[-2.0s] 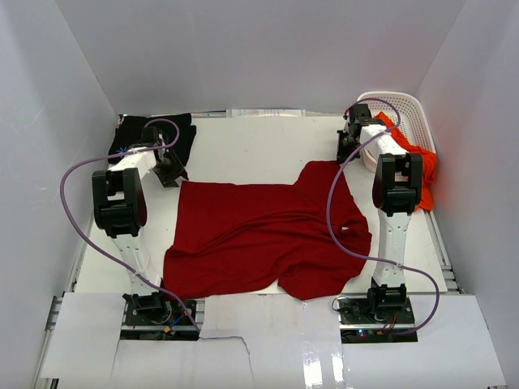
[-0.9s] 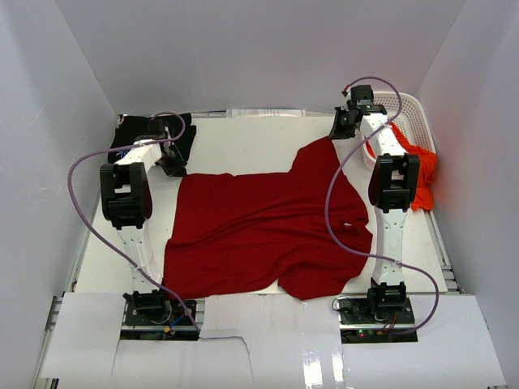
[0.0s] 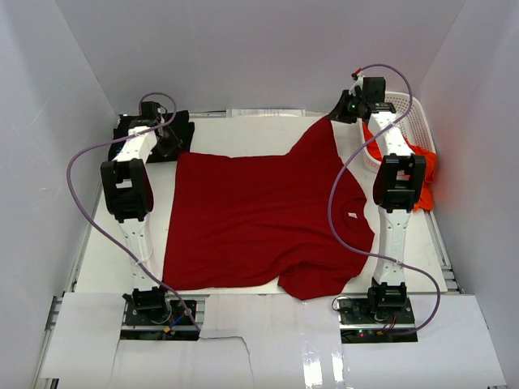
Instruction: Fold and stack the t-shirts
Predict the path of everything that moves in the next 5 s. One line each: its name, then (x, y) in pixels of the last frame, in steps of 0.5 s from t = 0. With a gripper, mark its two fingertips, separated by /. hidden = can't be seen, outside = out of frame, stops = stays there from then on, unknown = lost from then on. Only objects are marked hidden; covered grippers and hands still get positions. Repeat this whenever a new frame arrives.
dark red t-shirt: (268, 216) (266, 209) (265, 208) (265, 212) (265, 217) (265, 221) (265, 226) stops
robot's left gripper: (180, 152)/(180, 152) (176, 139)/(176, 139) (175, 150)/(175, 150) (173, 154)/(173, 154) (174, 164)/(174, 164) (172, 169)/(172, 169) (168, 173)/(168, 173) (170, 186)/(170, 186) (173, 196)/(173, 196) (171, 198)/(171, 198) (162, 196)/(173, 189)
robot's right gripper: (329, 117)/(329, 117) (331, 106)/(331, 106) (331, 118)/(331, 118) (334, 129)/(334, 129) (338, 135)/(338, 135) (340, 157)/(340, 157) (344, 171)/(344, 171) (345, 185)/(345, 185) (346, 199)/(346, 199) (347, 211)/(347, 211) (348, 213)/(348, 213)

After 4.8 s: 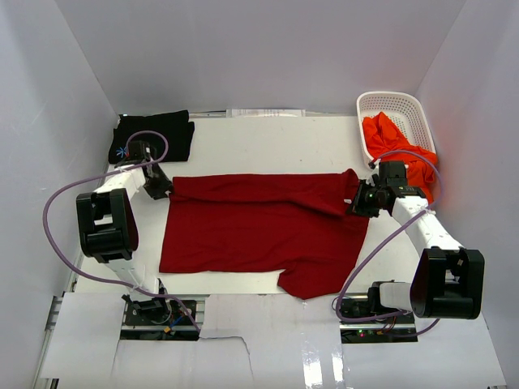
dark red t-shirt: (265, 228) (265, 228) (265, 228) (265, 228) (265, 228) (265, 228) (265, 227) (265, 227) (264, 222) (263, 210) (261, 206)
robot's left gripper: (167, 195)/(172, 191) (157, 192)/(168, 185) (156, 183)/(167, 175) (167, 166)/(177, 158) (183, 164)/(191, 158) (181, 173)/(192, 166) (177, 179)/(186, 172) (178, 179)/(189, 171) (178, 179)/(185, 174) (177, 167)/(184, 162) (174, 165)/(183, 158)
robot's right gripper: (347, 212)/(347, 212) (348, 217)/(349, 217) (346, 207)/(358, 212) (341, 175)/(350, 179) (347, 174)/(347, 174) (349, 174)/(349, 174) (349, 174)/(349, 174) (349, 172)/(349, 172) (348, 168)/(348, 168) (344, 153)/(344, 153) (342, 146)/(350, 150)

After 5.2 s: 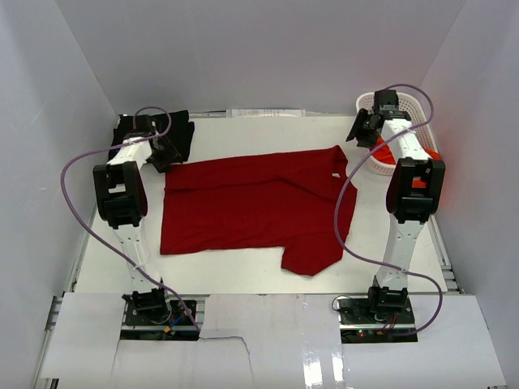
robot's left gripper: (172, 169)/(181, 162) (202, 155)/(214, 149) (244, 153)/(255, 147) (254, 163)/(264, 158) (263, 171)/(273, 166) (263, 171)/(273, 166) (262, 172)/(272, 167) (262, 172)/(272, 167) (259, 175)/(270, 170) stops
robot's right gripper: (347, 140)/(357, 145) (315, 154)/(323, 156) (300, 167)/(308, 169) (296, 172)/(299, 173) (297, 176)/(298, 176) (291, 192)/(295, 193) (285, 201)/(289, 204) (290, 187)/(296, 188) (295, 217)/(303, 219) (290, 200)/(298, 202) (284, 186)/(291, 187)

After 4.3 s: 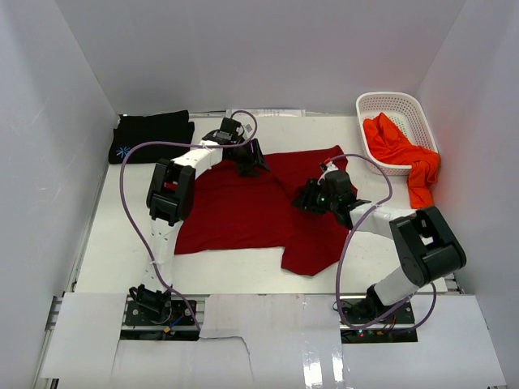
robot's left gripper: (259, 175)/(270, 170) (259, 175)/(270, 170) (259, 175)/(270, 170) (259, 175)/(270, 170) (259, 175)/(270, 170) (259, 175)/(270, 170) (258, 176)/(269, 171) (258, 175)/(269, 170) (196, 151)/(208, 142) (168, 184)/(180, 175) (169, 192)/(180, 183)
robot's right gripper: (293, 202)/(300, 204) (286, 191)/(294, 192) (286, 185)/(286, 185) (284, 196)/(287, 197) (270, 198)/(278, 203) (275, 176)/(275, 176) (284, 203)/(284, 203) (288, 202)/(288, 202) (272, 161)/(272, 161) (267, 172)/(268, 172) (267, 173)/(267, 173)

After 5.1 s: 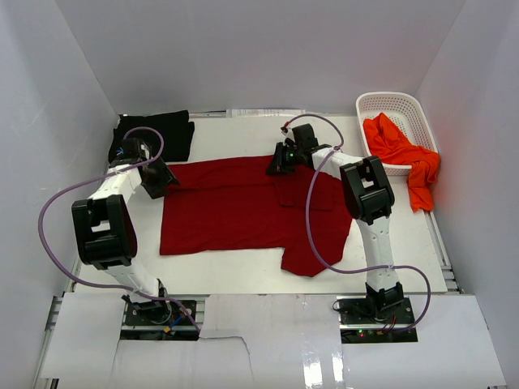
robot's left gripper: (168, 193)/(179, 184) (163, 186)/(172, 177) (164, 186)/(171, 179) (169, 189)/(169, 189) (167, 201)/(167, 201) (153, 196)/(159, 190) (138, 196)/(149, 184) (173, 191)/(185, 181) (182, 195)/(195, 186) (179, 191)/(192, 183) (188, 183)/(202, 176)
robot's right gripper: (267, 173)/(267, 173) (267, 172)/(267, 173) (267, 173)/(267, 173) (267, 173)/(268, 173) (267, 174)/(268, 174) (268, 175)/(268, 175) (269, 171)/(273, 171) (292, 172)/(300, 172) (305, 193)/(312, 193) (308, 193)/(316, 193) (315, 188)/(322, 188)

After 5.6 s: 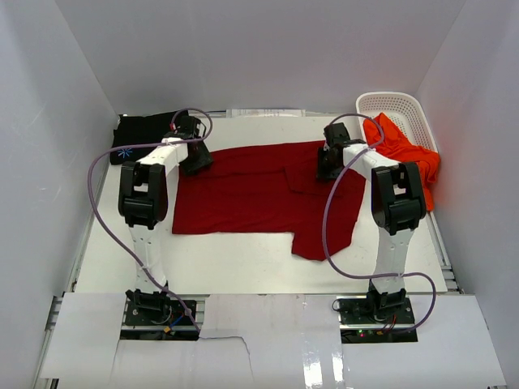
robot's left gripper: (194, 173)/(208, 167) (190, 174)/(205, 166) (229, 177)/(246, 172) (276, 201)/(291, 198) (282, 200)/(298, 197) (284, 202)/(299, 200) (287, 217)/(303, 215) stops
robot's right gripper: (319, 180)/(326, 180) (317, 165)/(326, 166) (334, 217)/(350, 221) (344, 222)/(364, 234) (345, 217)/(361, 229) (339, 212)/(352, 221) (331, 218)/(343, 225) (336, 242)/(337, 243) (335, 218)/(335, 218) (331, 182)/(339, 193) (339, 207)/(354, 213)

